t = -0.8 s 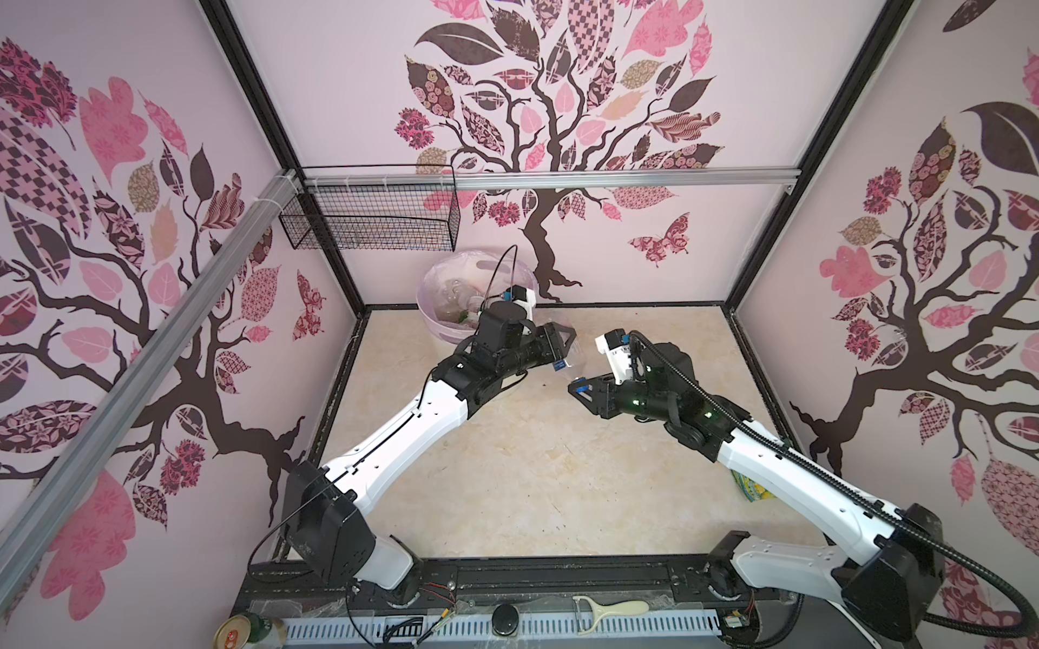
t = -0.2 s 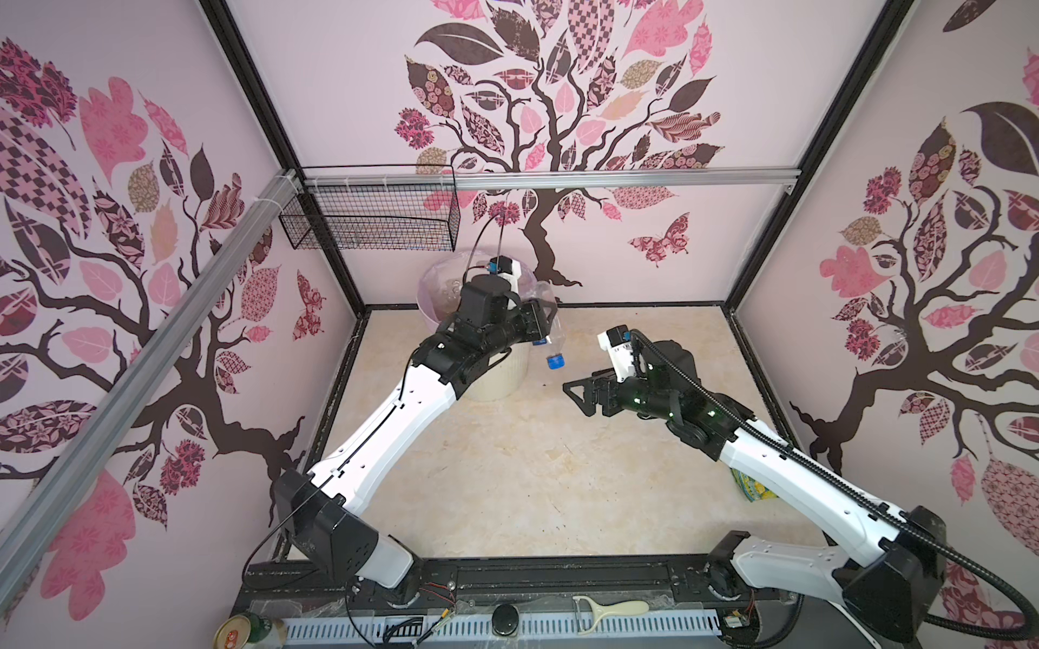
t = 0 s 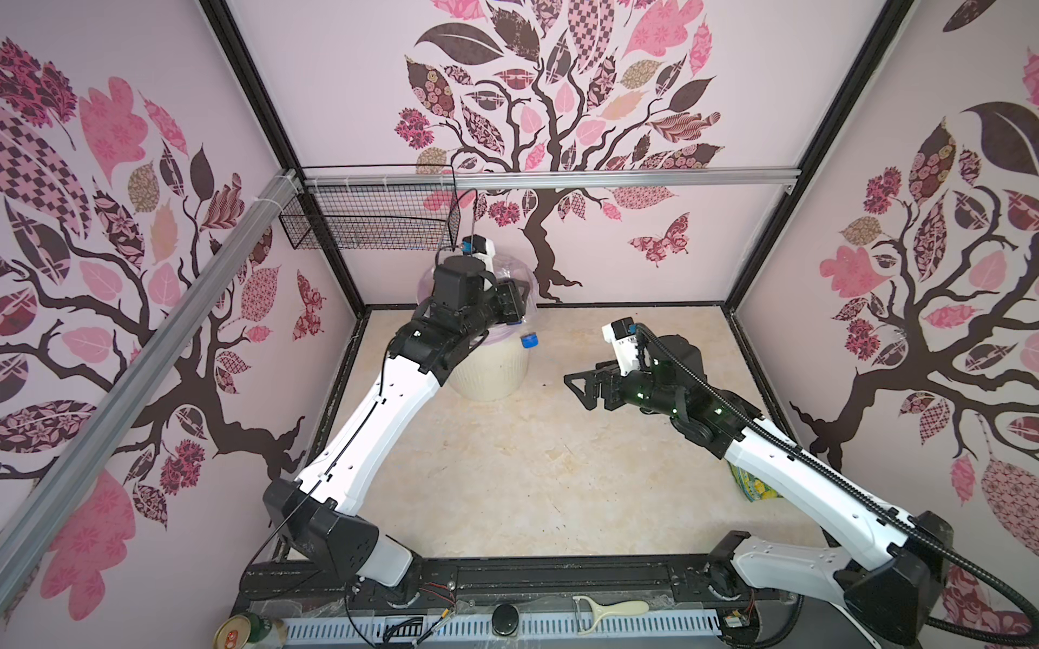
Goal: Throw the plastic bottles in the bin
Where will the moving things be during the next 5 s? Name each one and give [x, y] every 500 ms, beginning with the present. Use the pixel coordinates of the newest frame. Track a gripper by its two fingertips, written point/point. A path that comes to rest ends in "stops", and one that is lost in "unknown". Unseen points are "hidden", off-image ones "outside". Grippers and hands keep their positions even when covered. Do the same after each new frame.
clear plastic bottle with blue cap: [518, 300] [437, 167] [471, 297] [488, 301] stops
robot's left gripper: [507, 288]/[526, 285] [418, 162]/[451, 161] [445, 240]/[492, 239] [426, 240]/[477, 237] [395, 303]/[445, 297] [361, 398]/[403, 380] [380, 399]/[420, 386] [390, 399]/[430, 390] stops
robot's right gripper: [564, 380]/[594, 368] [568, 374]/[600, 363] [568, 375]/[600, 364] [568, 379]/[600, 369] [584, 366]/[620, 361] [650, 373]/[693, 381] [679, 393]/[721, 405] [674, 390]/[717, 401] [673, 389]/[717, 399] [674, 389]/[716, 397] [673, 380]/[713, 388]

